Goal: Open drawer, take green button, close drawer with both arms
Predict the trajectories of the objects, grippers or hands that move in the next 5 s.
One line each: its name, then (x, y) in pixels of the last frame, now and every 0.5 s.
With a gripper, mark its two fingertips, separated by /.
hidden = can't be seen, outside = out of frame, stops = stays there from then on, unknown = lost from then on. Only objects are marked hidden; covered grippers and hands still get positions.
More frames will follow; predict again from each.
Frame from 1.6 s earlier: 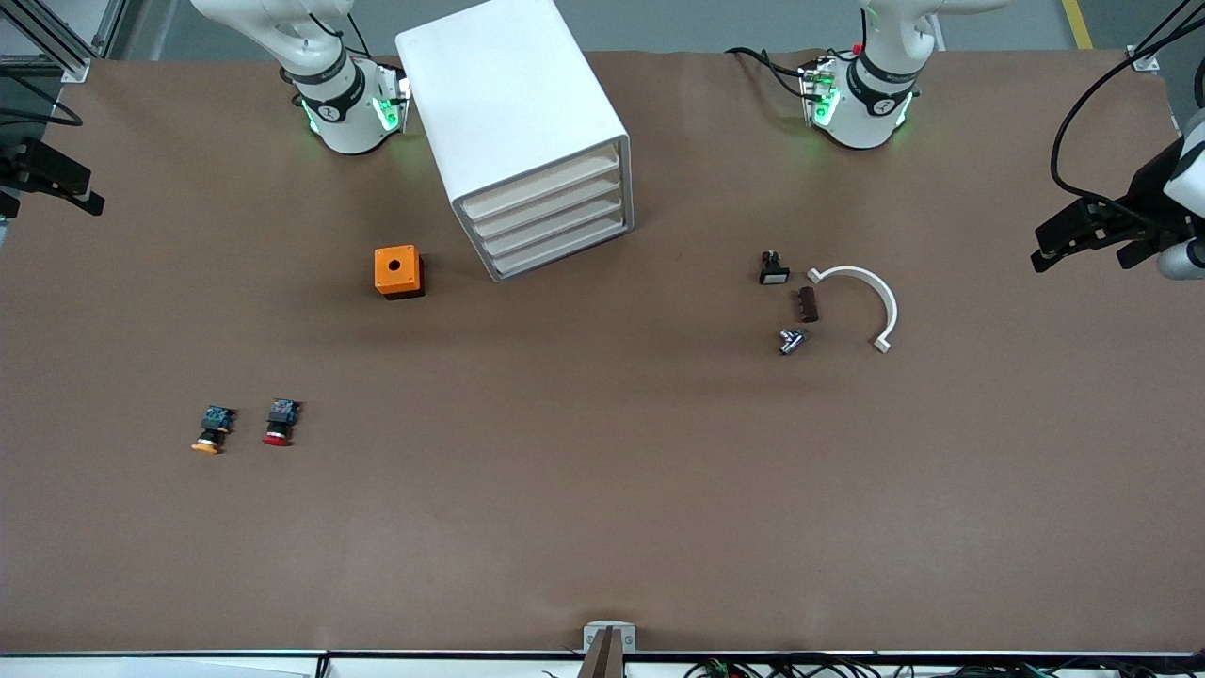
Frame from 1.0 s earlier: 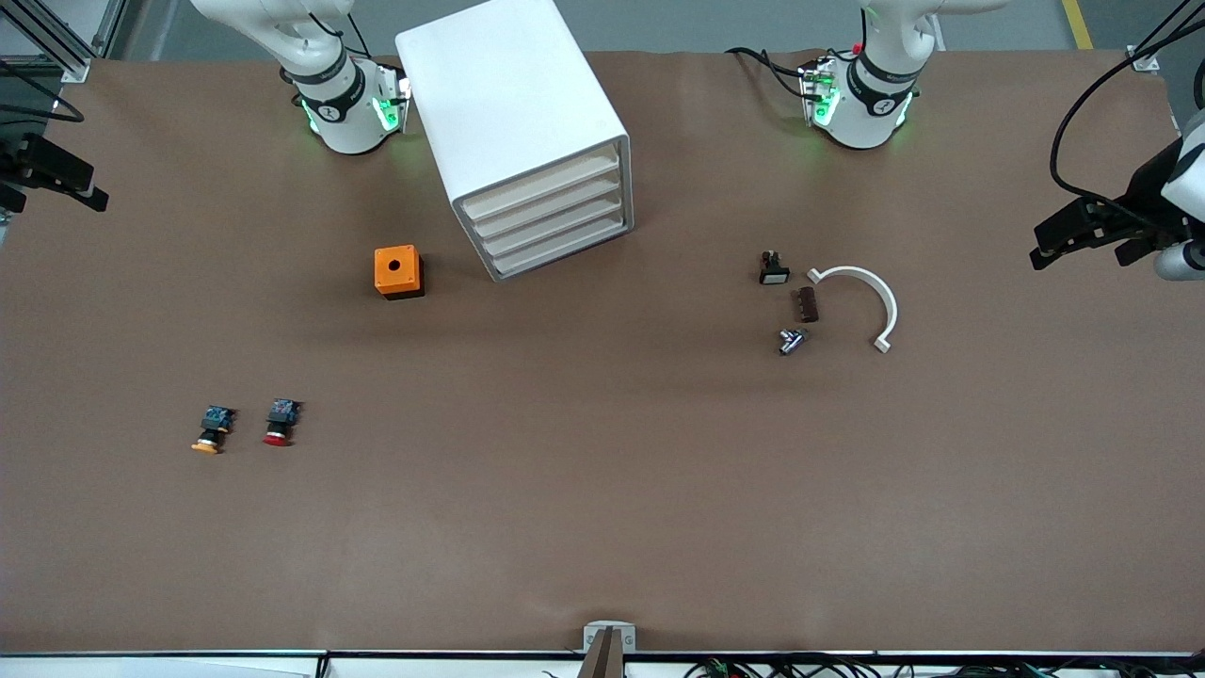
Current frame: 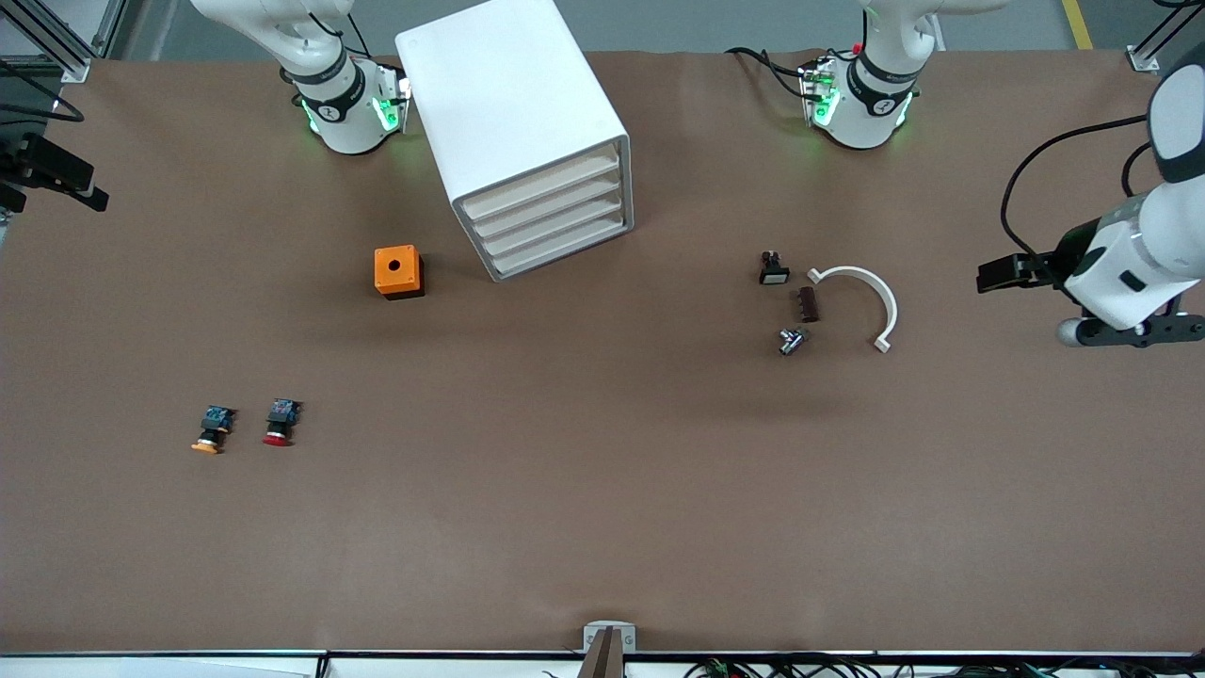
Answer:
robot's left gripper: (981, 286)/(1050, 282) (884, 297)/(949, 289) (780, 314)/(836, 297) (715, 318)/(755, 280) (669, 315)/(685, 267) (635, 291)/(638, 248) (616, 271)/(616, 248) (604, 240)/(605, 218) (601, 227)/(603, 208) (594, 205)/(595, 189) (593, 194)/(594, 188)
robot's right gripper: (26, 205)/(103, 204) (27, 205)/(103, 204) (26, 205)/(103, 204) (25, 205)/(102, 204) (22, 204)/(100, 203) (20, 212)/(97, 212) (53, 245)/(125, 246) (88, 285)/(154, 288) (85, 288)/(151, 293) (89, 287)/(155, 294) (106, 285)/(170, 298)

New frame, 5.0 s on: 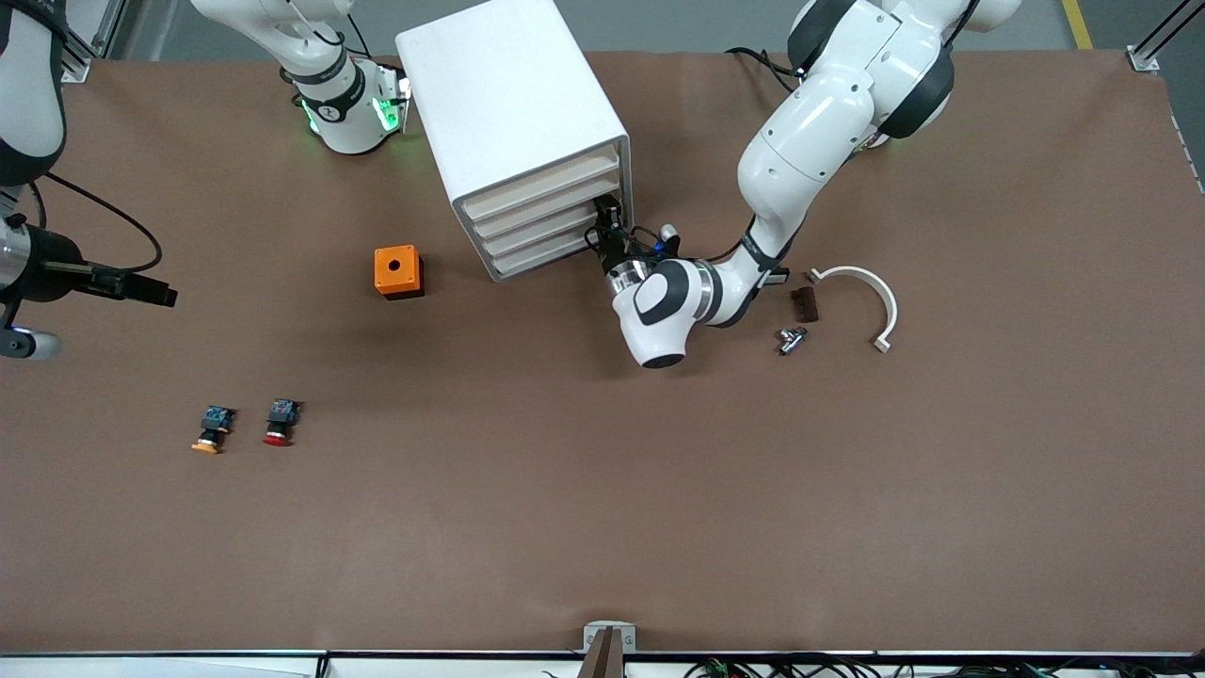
white drawer: (529, 177) (540, 197) (551, 216) (561, 235) (567, 248) stops
green push button: hidden hidden (576, 252) (582, 264) (588, 276) (589, 281) (589, 283) (589, 283) (589, 283) (589, 283) (571, 298)
robot's left gripper: (593, 194)/(594, 188) (597, 200)/(597, 196) (621, 244)/(622, 239) (636, 268)/(637, 263) (648, 284)/(648, 279) (648, 313)/(651, 288) (642, 328)/(664, 286) (655, 343)/(691, 302) (679, 384)/(720, 350) (672, 407)/(717, 380) (666, 414)/(712, 388)
robot's right gripper: (107, 285)/(171, 298) (140, 283)/(202, 302) (213, 274)/(267, 303) (337, 270)/(386, 307) (458, 255)/(498, 295) (545, 250)/(579, 289) (567, 253)/(599, 291) (571, 260)/(603, 295) (576, 264)/(606, 296) (587, 273)/(603, 290) (585, 285)/(600, 301)

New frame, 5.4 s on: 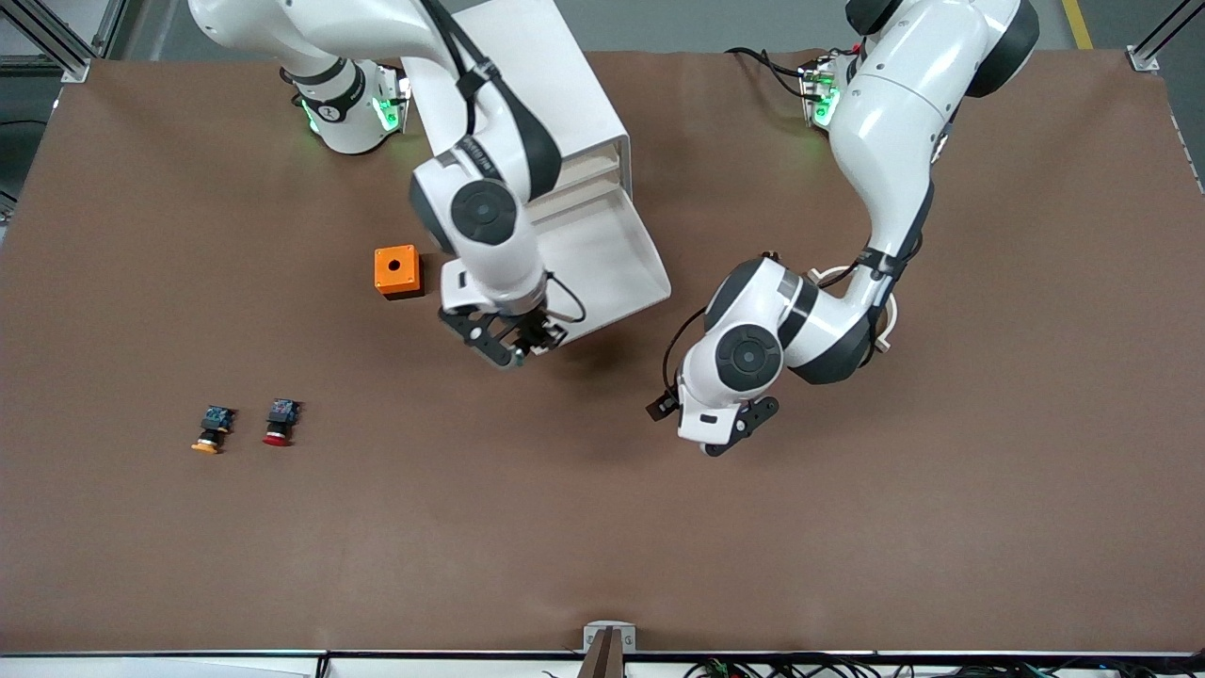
white drawer: (570, 252) (570, 252) (570, 252) (570, 252) (566, 245) (555, 227) (545, 209) (538, 195) (531, 180) stops
green push button: (529, 335) (432, 396) (385, 408) (338, 421) (330, 423) (341, 421) stops
robot's left gripper: (661, 405)/(703, 374) (634, 374)/(674, 344) (613, 355)/(653, 327) (602, 344)/(647, 323) (591, 333)/(637, 317) (574, 316)/(621, 301) (548, 284)/(595, 271) (527, 254)/(574, 242) (524, 248)/(569, 236) (533, 275)/(579, 259) (577, 338)/(622, 312)
robot's right gripper: (527, 327)/(545, 341) (423, 381)/(444, 390) (351, 412)/(374, 415) (308, 417)/(330, 419) (323, 413)/(344, 415) (336, 412)/(356, 415) (339, 410)/(361, 414) (323, 408)/(369, 416) (259, 389)/(310, 391) (151, 309)/(213, 311) (121, 287)/(188, 289)

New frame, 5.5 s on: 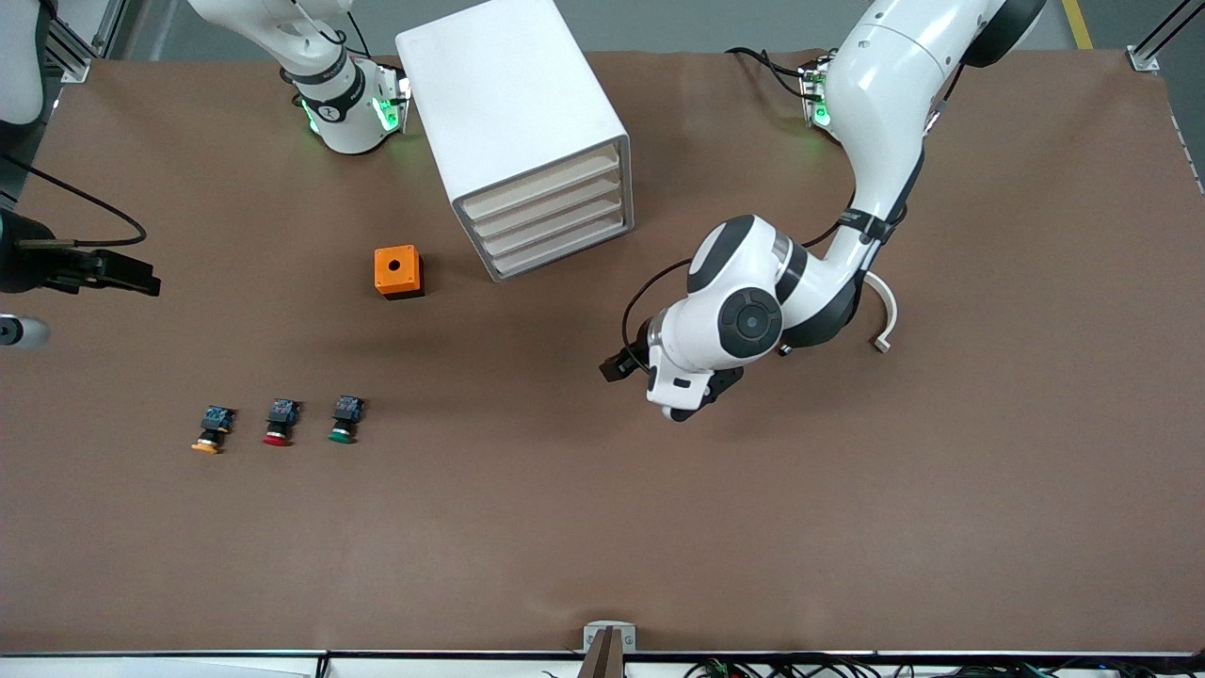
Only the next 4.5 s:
robot's left gripper: (610, 364)/(653, 334) (664, 378)/(709, 347) (818, 355)/(875, 335) (913, 300)/(977, 289) (946, 273)/(1012, 268) (962, 267)/(1029, 262) (1003, 273)/(1075, 269) (1023, 270)/(1099, 265) (1018, 258)/(1093, 253) (1016, 254)/(1091, 249)
robot's right gripper: (80, 285)/(154, 287) (59, 266)/(135, 269) (37, 252)/(115, 256) (40, 241)/(116, 244) (44, 218)/(120, 220) (28, 204)/(106, 205) stops

